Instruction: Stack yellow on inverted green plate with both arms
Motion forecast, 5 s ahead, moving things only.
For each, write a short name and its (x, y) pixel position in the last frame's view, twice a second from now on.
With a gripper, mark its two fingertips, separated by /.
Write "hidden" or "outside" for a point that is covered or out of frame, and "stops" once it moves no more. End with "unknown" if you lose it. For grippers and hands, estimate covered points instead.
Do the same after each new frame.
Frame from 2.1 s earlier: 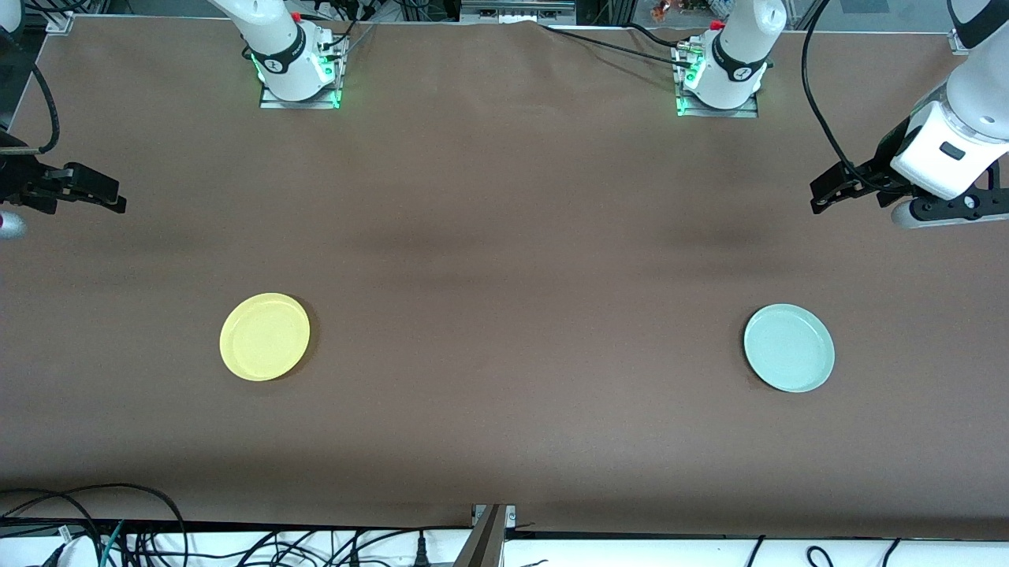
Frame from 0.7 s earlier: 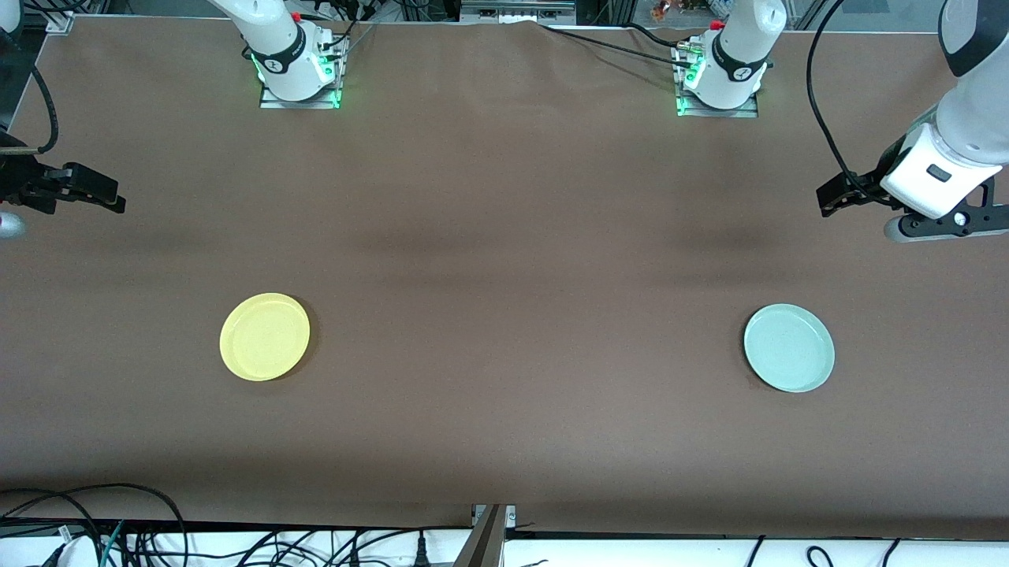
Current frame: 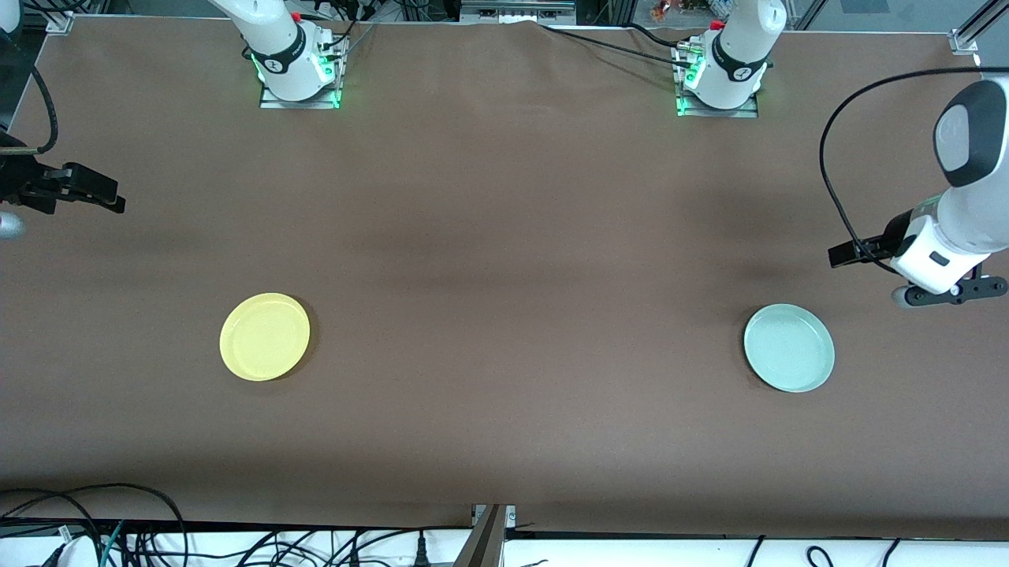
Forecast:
pale green plate: (788, 348) (788, 348) (784, 337) (779, 323) (775, 317) stops
robot's left gripper: (833, 262)/(887, 255) (824, 294)/(869, 293) (803, 306)/(843, 307) (807, 311)/(841, 313) (810, 324)/(841, 326) (800, 323)/(834, 326) (800, 323)/(823, 326) (800, 322)/(826, 325) (802, 318)/(825, 321) stops

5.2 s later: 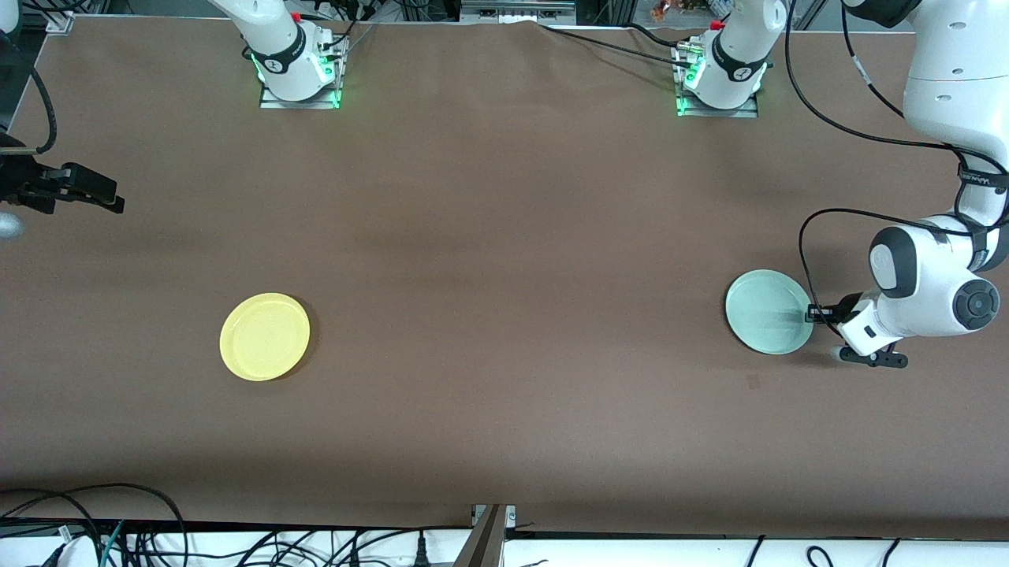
pale green plate: (769, 312) (769, 313) (768, 314) (759, 311) (743, 303) (702, 298) (648, 294) (585, 279) (539, 264) (534, 268) (532, 271)
robot's left gripper: (807, 318)/(818, 319) (808, 318)/(815, 319) (809, 318)/(811, 318) (813, 320)/(814, 320) (805, 316)/(806, 317) (748, 305)/(749, 305) (681, 286)/(682, 286) (592, 259)/(592, 259) (541, 236)/(541, 236) stops
robot's right gripper: (54, 207)/(119, 207) (54, 207)/(118, 207) (55, 208)/(119, 207) (55, 208)/(119, 207) (54, 207)/(118, 207) (49, 209)/(113, 209) (47, 211)/(110, 212) (46, 220)/(109, 222) (77, 245)/(134, 248) (126, 301)/(169, 308) (174, 325)/(212, 332)

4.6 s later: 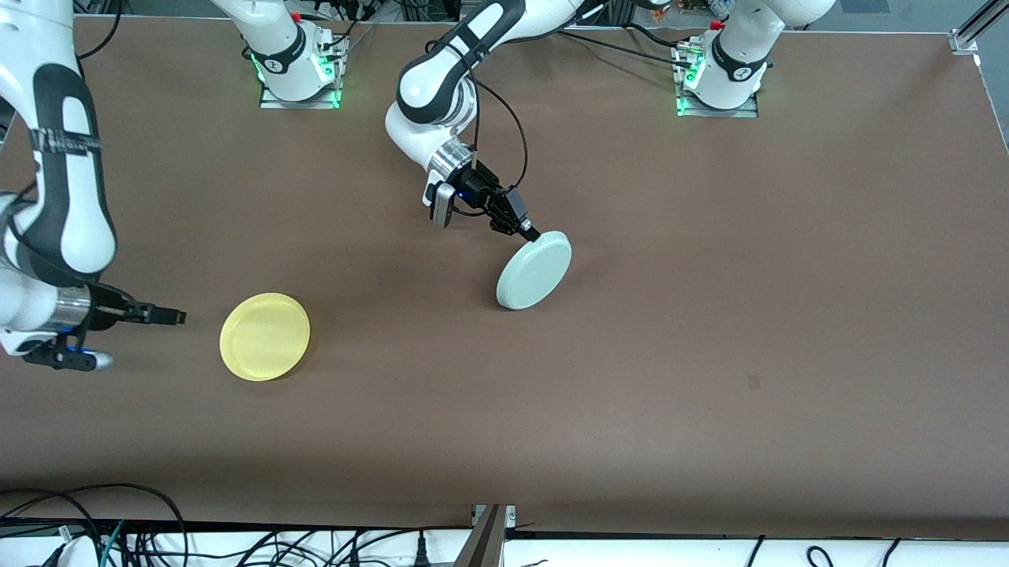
pale green plate: (533, 269) (531, 270) (520, 261) (506, 260) (494, 280) stops
yellow plate: (265, 337) (265, 337) (265, 337) (265, 337) (265, 337) (272, 332) (281, 340) (348, 316) (440, 285) (492, 261) (495, 260)
robot's left gripper: (539, 240)/(539, 240) (536, 241)/(536, 240) (523, 236)/(529, 226) (492, 238)/(512, 218) (445, 274)/(482, 268) (425, 279)/(466, 271) (436, 311)/(482, 300) (515, 320)/(567, 312) (624, 279)/(683, 276) (796, 241)/(859, 244) (855, 175)/(917, 179)
robot's right gripper: (140, 311)/(182, 318) (180, 327)/(217, 333) (206, 321)/(242, 328) (212, 323)/(245, 326) (219, 325)/(244, 327) (234, 326)/(234, 326) (237, 337)/(237, 337) (298, 315)/(299, 315) (419, 280)/(420, 280) (451, 252)/(452, 252) (453, 252)/(454, 253)

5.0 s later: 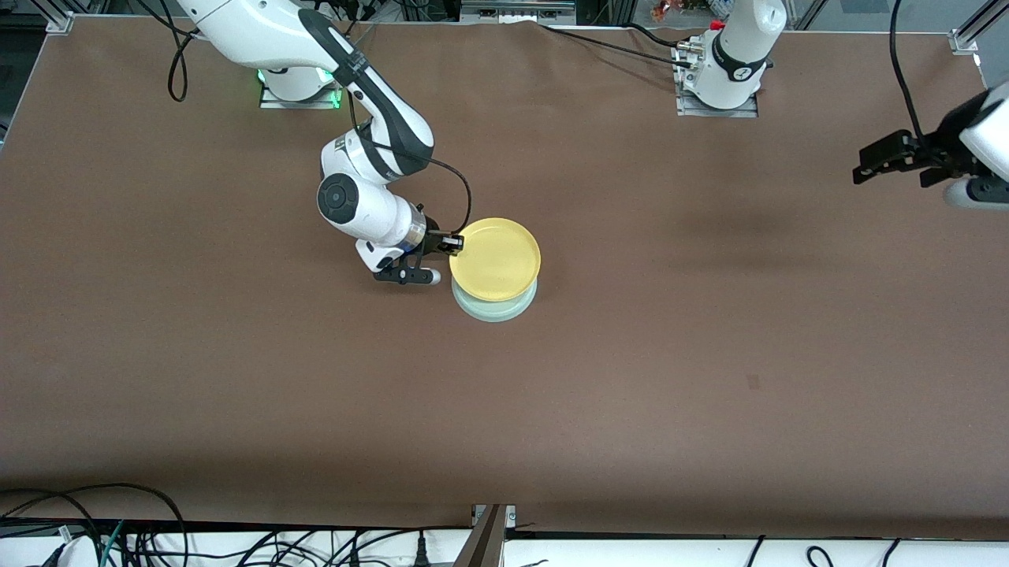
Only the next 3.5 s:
robot's left gripper: (856, 177)/(918, 181) (837, 182)/(898, 187) (857, 195)/(918, 197) (851, 203)/(913, 206) (846, 211)/(907, 214) (833, 216)/(894, 220) (822, 212)/(882, 218) (821, 212)/(882, 217)
robot's right gripper: (453, 252)/(454, 252) (455, 260)/(456, 260) (451, 264)/(459, 264) (369, 287)/(408, 292) (252, 299)/(301, 303) (153, 270)/(208, 272) (101, 215)/(162, 216) (58, 166)/(122, 168)

